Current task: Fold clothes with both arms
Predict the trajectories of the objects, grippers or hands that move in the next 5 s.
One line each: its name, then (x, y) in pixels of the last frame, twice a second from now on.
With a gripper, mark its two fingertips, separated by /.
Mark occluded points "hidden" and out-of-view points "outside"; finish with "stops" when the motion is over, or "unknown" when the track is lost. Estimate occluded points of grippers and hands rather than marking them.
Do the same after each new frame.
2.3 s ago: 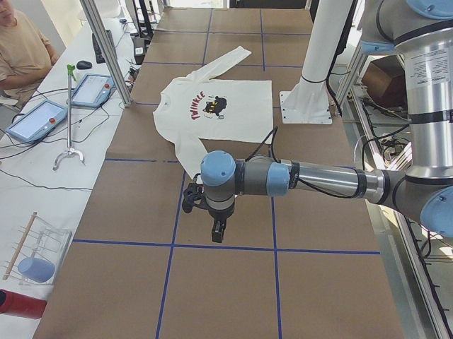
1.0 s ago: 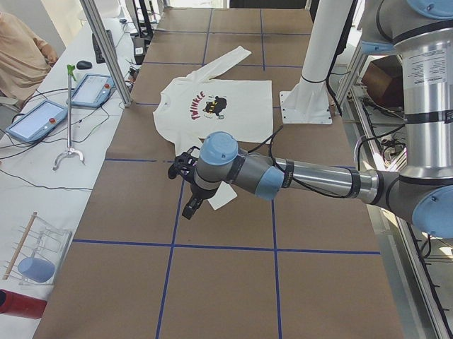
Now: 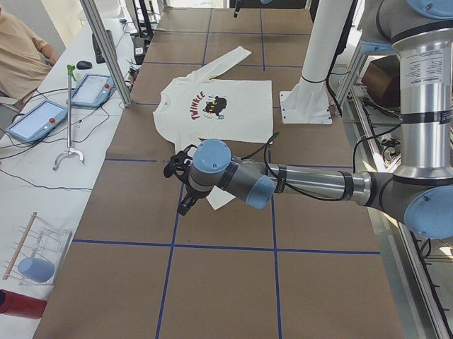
robot's right gripper: (235, 18)/(235, 15) (237, 38)/(238, 34) (239, 46)/(239, 42) (239, 47)/(240, 44) (239, 48)/(239, 45) (238, 49)/(239, 47) (238, 48)/(238, 48) (235, 46)/(235, 46) (216, 45)/(216, 44) (198, 44)/(199, 44) (185, 66)/(185, 66)

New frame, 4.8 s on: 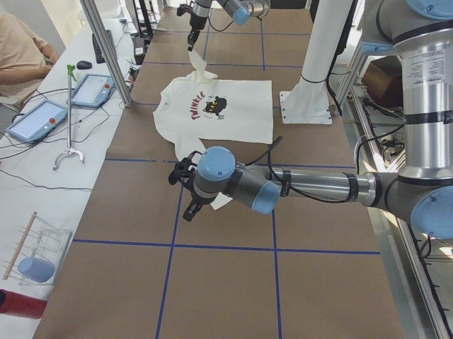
robot's left gripper: (190, 215)/(206, 195) (191, 215)/(206, 195) (191, 216)/(206, 195) (182, 205)/(199, 185) (169, 177)/(186, 160) (184, 159)/(200, 144) (206, 177)/(221, 163) (221, 195)/(234, 183) (226, 200)/(237, 191) (229, 199)/(239, 191) (229, 199)/(236, 193)
robot's right gripper: (190, 51)/(190, 51) (187, 88)/(187, 88) (185, 106)/(186, 105) (178, 106)/(186, 99) (177, 86)/(184, 77) (180, 60)/(184, 52) (200, 34)/(199, 28) (216, 15)/(214, 9) (221, 10)/(218, 4) stops

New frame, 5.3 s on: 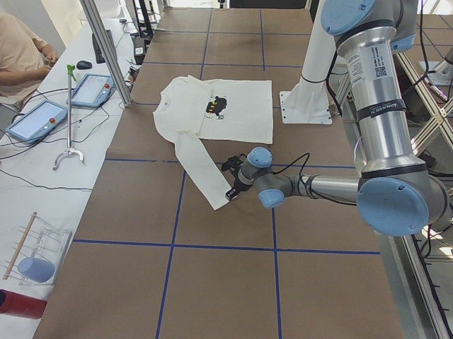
cream long-sleeve shirt with cat print: (209, 119) (209, 119) (209, 119) (209, 118) (208, 116) (209, 113) (210, 111) stops
robot's left gripper: (229, 199)/(236, 193) (229, 199)/(237, 194) (232, 197)/(232, 197) (224, 184)/(224, 184) (197, 154)/(197, 154) (184, 109)/(184, 109) (190, 75)/(190, 75) (203, 76)/(203, 76) (205, 78)/(206, 78) (208, 73)/(211, 70) (207, 77)/(215, 67)

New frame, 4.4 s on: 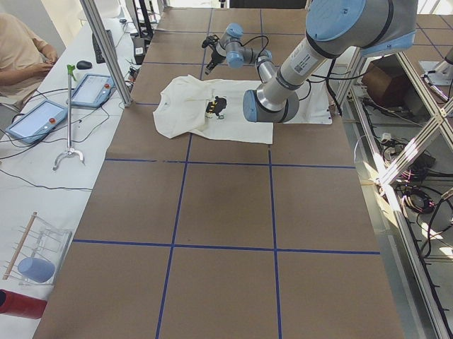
robot's left gripper: (207, 73)/(208, 73) (208, 75)/(215, 66) (198, 87)/(208, 78) (182, 106)/(196, 97) (175, 117)/(191, 109) stops
robot's right gripper: (222, 8)/(220, 2) (221, 8)/(219, 2) (217, 17)/(213, 11) (211, 40)/(208, 33) (212, 64)/(210, 54) (209, 84)/(208, 76) (209, 96)/(208, 88) (207, 101)/(207, 93) (208, 100)/(207, 94) (206, 96)/(206, 95) (199, 86)/(199, 86)

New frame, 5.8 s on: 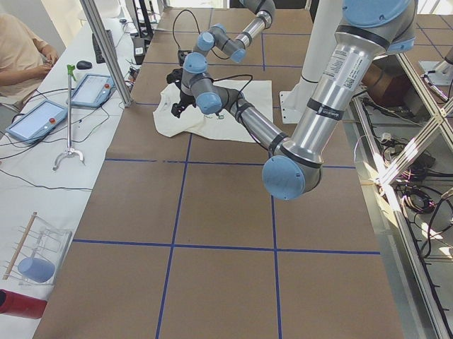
robot's left gripper: (178, 116)/(194, 107) (180, 116)/(194, 105) (194, 117)/(205, 104) (227, 120)/(233, 106) (258, 136)/(258, 122) (267, 141)/(266, 131) (267, 145)/(266, 136) (268, 145)/(267, 137) (268, 144)/(267, 138) (270, 144)/(269, 139) (271, 141)/(271, 140)
robot's right gripper: (188, 77)/(188, 75) (189, 81)/(188, 71) (210, 75)/(212, 67) (247, 69)/(251, 64) (262, 68)/(266, 64) stops

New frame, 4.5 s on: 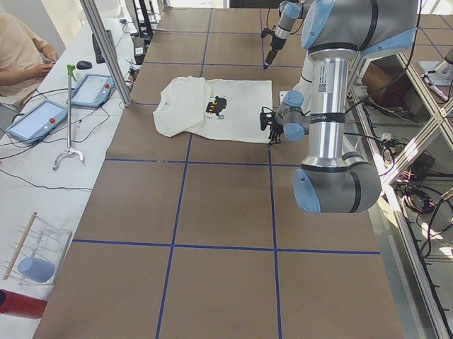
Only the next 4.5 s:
cream long-sleeve shirt with cat print: (211, 109) (211, 109) (211, 109) (211, 108) (211, 107) (211, 107) (211, 106) (213, 106) (216, 106) (220, 106)
robot's left gripper: (270, 144)/(269, 139) (271, 141)/(271, 140) (271, 138)/(271, 138) (271, 132)/(271, 132) (271, 132)/(271, 132) (271, 132)/(271, 132) (271, 131)/(271, 131) (276, 116)/(276, 116) (288, 90)/(288, 89) (265, 88)/(265, 88)
robot's right gripper: (265, 69)/(269, 65) (265, 69)/(269, 65) (265, 73)/(270, 69) (267, 79)/(271, 76) (269, 83)/(272, 79) (269, 83)/(271, 82) (269, 82)/(269, 82) (271, 67)/(271, 67) (279, 46)/(279, 46) (264, 41)/(264, 41)

